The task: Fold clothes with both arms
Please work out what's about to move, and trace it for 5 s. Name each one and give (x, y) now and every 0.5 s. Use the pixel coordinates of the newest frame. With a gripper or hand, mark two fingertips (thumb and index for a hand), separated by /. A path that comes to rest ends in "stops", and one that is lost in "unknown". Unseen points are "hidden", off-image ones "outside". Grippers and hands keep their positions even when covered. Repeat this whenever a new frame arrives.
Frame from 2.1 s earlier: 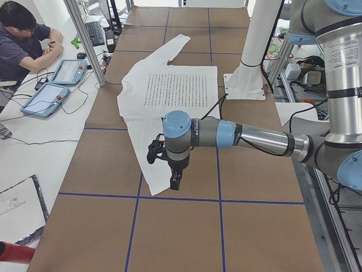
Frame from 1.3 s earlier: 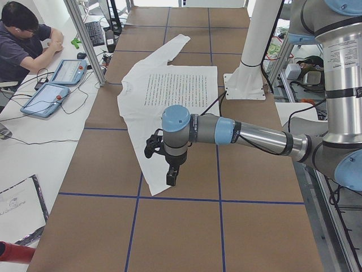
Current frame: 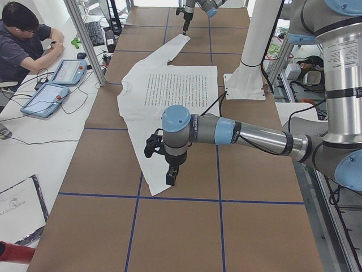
robot's right gripper: (185, 35)/(187, 31) (186, 38)/(188, 34) (186, 38)/(188, 35) (186, 39)/(188, 36) (186, 39)/(188, 37) (186, 38)/(186, 38) (177, 38)/(177, 38) (158, 43)/(158, 42) (146, 49)/(146, 49) (148, 67)/(148, 67) (155, 78)/(155, 78)

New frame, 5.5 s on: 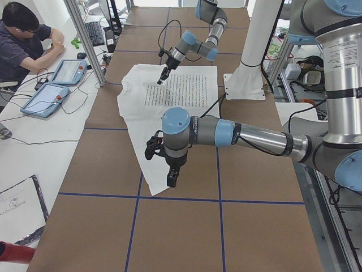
robot's left gripper: (173, 185)/(179, 166) (173, 186)/(179, 167) (174, 187)/(179, 168) (173, 186)/(179, 167) (171, 184)/(177, 165) (171, 184)/(177, 166) (171, 185)/(177, 166) (169, 183)/(175, 164) (150, 166)/(160, 149) (135, 144)/(149, 131) (143, 125)/(153, 112)
robot's right gripper: (158, 84)/(158, 84) (165, 89)/(165, 89) (169, 92)/(168, 90) (169, 92)/(168, 85) (164, 91)/(166, 84) (159, 99)/(162, 93) (158, 104)/(162, 98) (157, 104)/(161, 98) (150, 89)/(154, 82) (145, 66)/(148, 59) (147, 46)/(148, 39)

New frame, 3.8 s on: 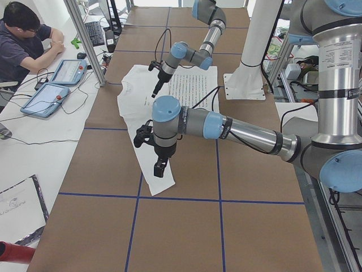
hand on the right: (49, 49)/(45, 54) (49, 49)/(45, 54) (49, 49)/(46, 54) (50, 49)/(47, 54) (52, 50)/(53, 57) stops
robot's left gripper: (161, 176)/(169, 158) (138, 152)/(151, 138) (139, 133)/(150, 120) (151, 113)/(158, 101) (170, 103)/(171, 91) (172, 104)/(171, 94) (168, 105)/(166, 96) (164, 107)/(162, 99) (159, 110)/(157, 102) (153, 116)/(152, 108) (145, 116)/(146, 108)
robot's right gripper: (153, 97)/(157, 91) (146, 77)/(149, 69) (145, 54)/(147, 47) (151, 35)/(151, 29) (158, 23)/(156, 18) stops

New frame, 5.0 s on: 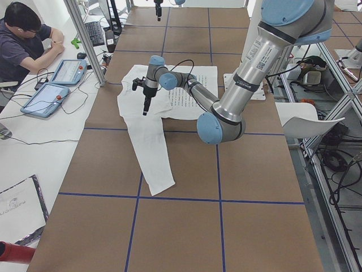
robot's left gripper: (145, 115)/(146, 107) (136, 122)/(143, 112) (134, 141)/(145, 130) (148, 165)/(156, 151) (156, 183)/(160, 167) (166, 185)/(170, 170) (169, 185)/(172, 171) (169, 185)/(172, 174) (170, 180)/(171, 178) (169, 168)/(169, 168) (155, 142)/(156, 141)
robot's right gripper: (159, 21)/(158, 16) (161, 21)/(159, 16) (168, 17)/(166, 12) (173, 10)/(171, 4) stops

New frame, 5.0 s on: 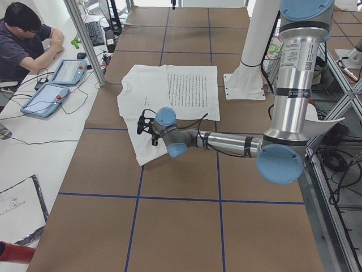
white long-sleeved printed shirt: (163, 103) (165, 99) (167, 96) (168, 93) stops
hand on the left: (51, 43)/(54, 41) (51, 43)/(55, 41) (51, 43)/(55, 41) (52, 43)/(55, 41) (52, 44)/(55, 42) (52, 43)/(55, 41) (52, 43)/(55, 41) (52, 44)/(55, 42) (54, 44)/(57, 42) (64, 44)/(68, 45) (74, 44)/(79, 47)
hand on the right: (52, 50)/(54, 58) (52, 50)/(53, 57) (51, 49)/(52, 56) (51, 49)/(50, 55) (49, 49)/(47, 54) stops
robot's left gripper: (154, 138)/(154, 138) (151, 101)/(151, 100) (155, 75)/(155, 75) (159, 62)/(159, 62) (170, 60)/(170, 60) (175, 68)/(175, 64) (175, 73)/(176, 62) (169, 82)/(172, 71) (159, 90)/(166, 79) (155, 95)/(163, 84) (155, 95)/(163, 84)
robot's right gripper: (174, 10)/(172, 4) (174, 10)/(172, 4) (174, 10)/(172, 4) (174, 10)/(173, 4) (174, 10)/(173, 5) (175, 10)/(173, 5) (173, 11)/(171, 6) (165, 22)/(166, 16) (164, 39)/(165, 33) (162, 56)/(164, 48) (156, 71)/(159, 63)

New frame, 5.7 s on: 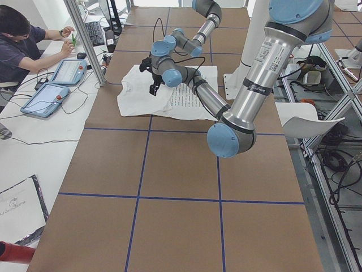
hand on the right: (70, 33)/(74, 30) (71, 35)/(75, 33) (72, 36)/(76, 37) (72, 37)/(76, 37) (71, 36)/(76, 35) (71, 36)/(76, 34) (71, 36)/(76, 35) (71, 37)/(76, 36) (72, 38)/(77, 37) stops
robot's left gripper: (155, 95)/(163, 85) (155, 95)/(163, 85) (155, 95)/(164, 85) (155, 95)/(164, 84) (155, 95)/(164, 84) (159, 101)/(167, 90) (172, 106)/(178, 94) (191, 113)/(194, 101) (207, 117)/(208, 106) (216, 119)/(215, 109) (216, 121)/(216, 112)
robot's right gripper: (158, 78)/(162, 70) (160, 78)/(163, 69) (166, 72)/(166, 62) (168, 66)/(167, 55) (164, 63)/(163, 53) (172, 56)/(172, 49) (186, 58)/(187, 51) (201, 59)/(202, 52) (207, 59)/(207, 53) stops

